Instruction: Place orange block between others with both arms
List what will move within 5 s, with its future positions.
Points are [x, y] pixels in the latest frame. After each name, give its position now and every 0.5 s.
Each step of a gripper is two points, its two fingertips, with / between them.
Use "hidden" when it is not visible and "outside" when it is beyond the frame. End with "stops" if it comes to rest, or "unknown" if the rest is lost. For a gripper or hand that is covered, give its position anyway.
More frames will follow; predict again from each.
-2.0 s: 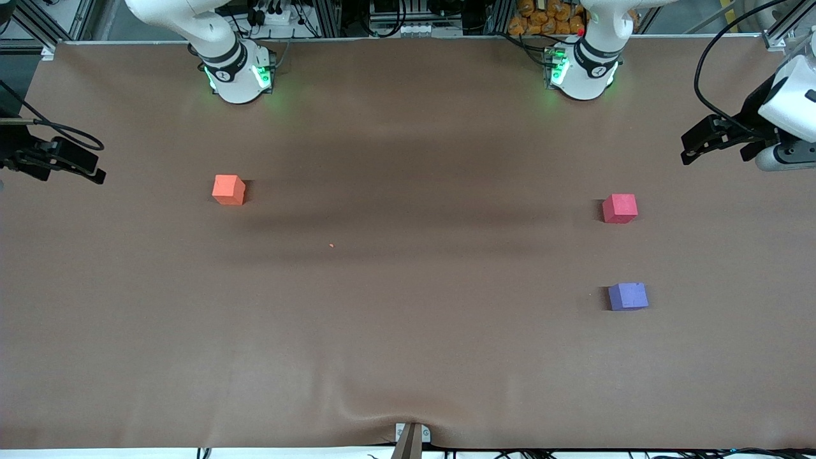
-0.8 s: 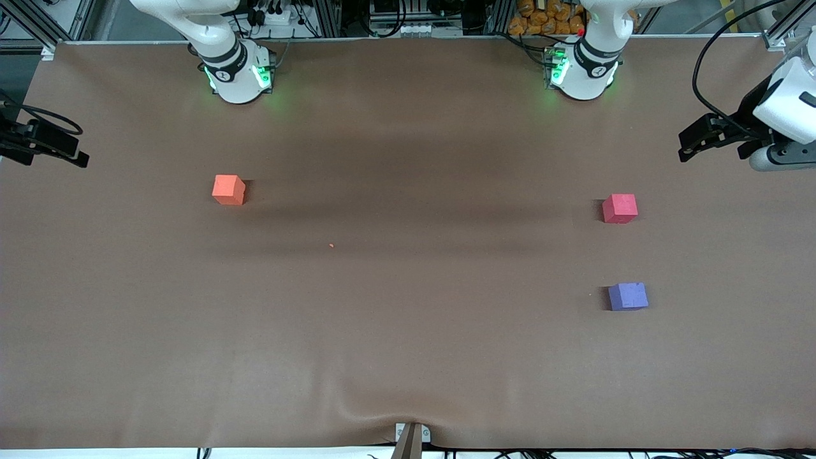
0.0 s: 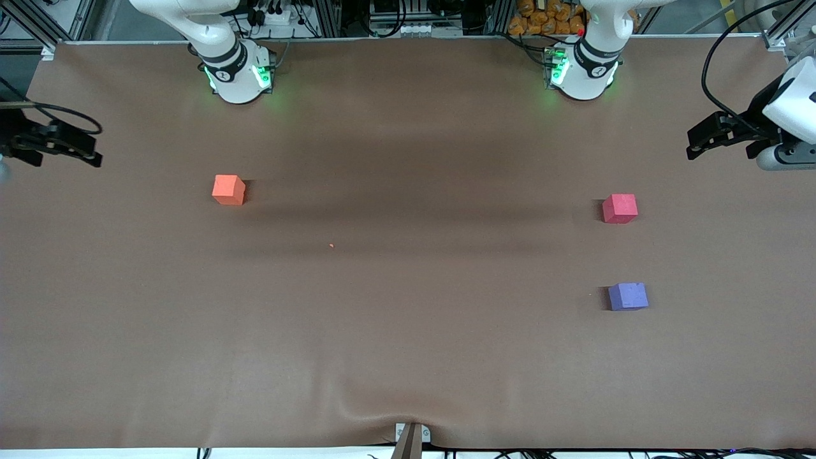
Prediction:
orange block: [228, 190] [228, 190] [228, 190] [228, 190] [228, 190] [228, 190] [228, 190] [228, 190] [236, 195] [275, 220] [345, 237]
robot's left gripper: [691, 156]/[746, 154] [691, 156]/[746, 155] [690, 159]/[745, 157] [688, 163]/[742, 161] [687, 165]/[740, 163] [686, 166]/[739, 164] [685, 167]/[738, 165] [684, 169]/[737, 167] [678, 174]/[730, 173] stops
robot's right gripper: [47, 162]/[102, 163] [84, 185]/[136, 181] [106, 191]/[154, 187] [151, 220]/[191, 216] [188, 211]/[222, 207] [212, 185]/[242, 183] [203, 185]/[234, 183] [205, 186]/[236, 184] [216, 184]/[237, 183] [246, 214]/[264, 209] [334, 234]/[352, 227]

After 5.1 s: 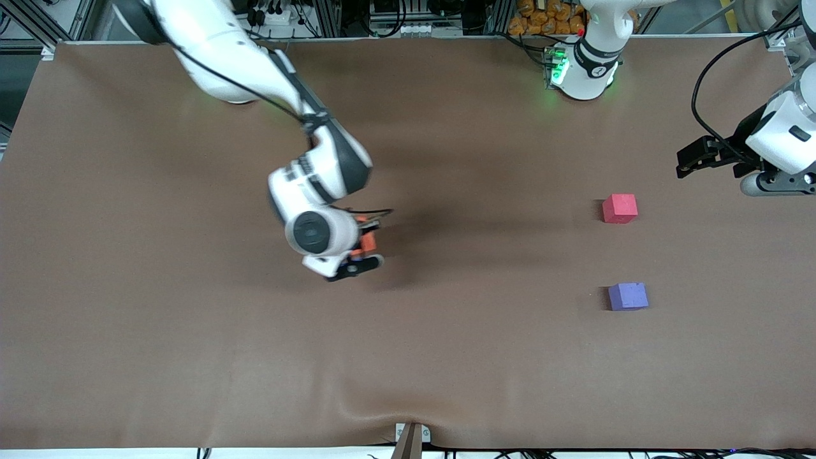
orange block: [361, 240] [390, 249] [390, 249] [390, 249] [390, 249] [390, 249] [390, 249] [390, 249] [390, 249] [397, 254] [416, 268]
robot's left gripper: [681, 174]/[733, 173] [681, 174]/[733, 173] [680, 176]/[733, 175] [649, 190]/[700, 189] [527, 224]/[571, 217] [424, 244]/[460, 230] [389, 248]/[422, 238] [378, 248]/[411, 240] [375, 250]/[407, 242] [380, 252]/[402, 247] [401, 270]/[421, 264]
robot's right gripper: [349, 233]/[368, 227] [376, 239]/[394, 234] [364, 247]/[398, 240] [305, 261]/[343, 256] [227, 262]/[266, 258] [197, 262]/[237, 261] [178, 270]/[220, 270] [166, 270]/[207, 271] [136, 267]/[178, 269] [101, 239]/[148, 238] [70, 201]/[121, 200]

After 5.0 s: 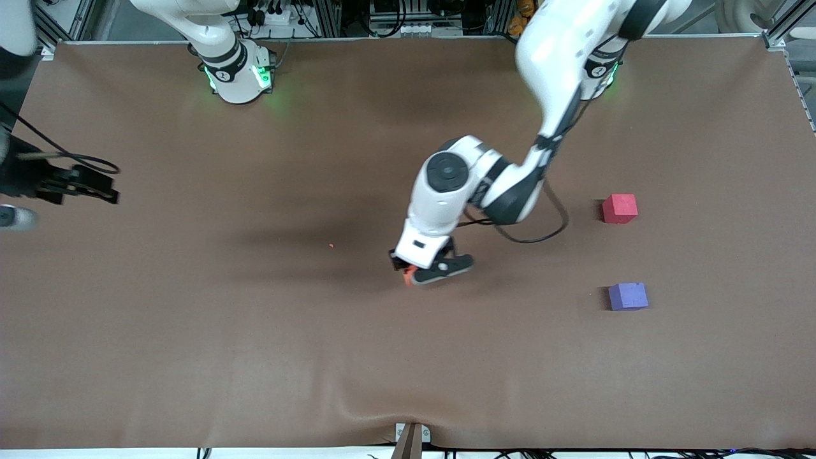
orange block: [417, 269] [523, 271] [580, 267] [601, 260] [622, 252] stops
robot's left gripper: [405, 270]/[425, 264] [518, 274]/[539, 269] [591, 267]/[611, 264] [628, 262]/[646, 260] [616, 253]/[634, 252] [620, 253]/[637, 253] [616, 252]/[634, 252] [613, 251]/[635, 251] [620, 260]/[654, 260] [690, 273]/[733, 271] [726, 240]/[778, 239]
robot's right gripper: [65, 199]/[116, 199] [33, 157]/[88, 158] [36, 135]/[90, 139] [52, 152]/[104, 156] [61, 166]/[112, 167] stops

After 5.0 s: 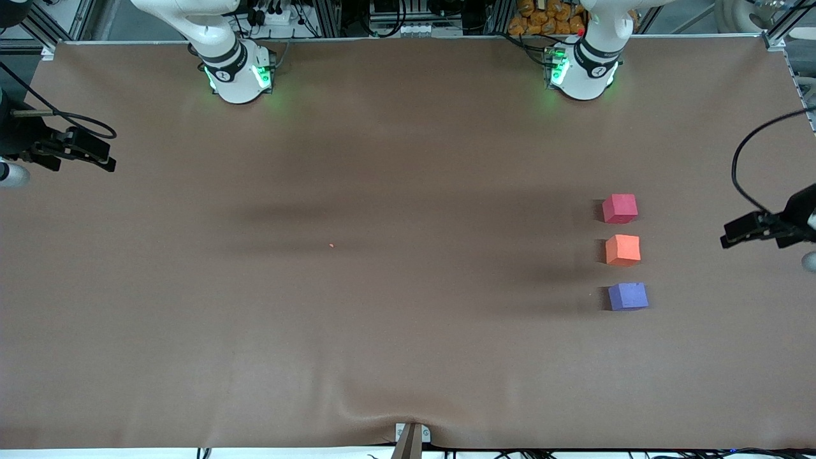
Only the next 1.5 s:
robot's left gripper: [726, 243]/[777, 242] [719, 199]/[774, 201] [707, 158]/[761, 160] unknown

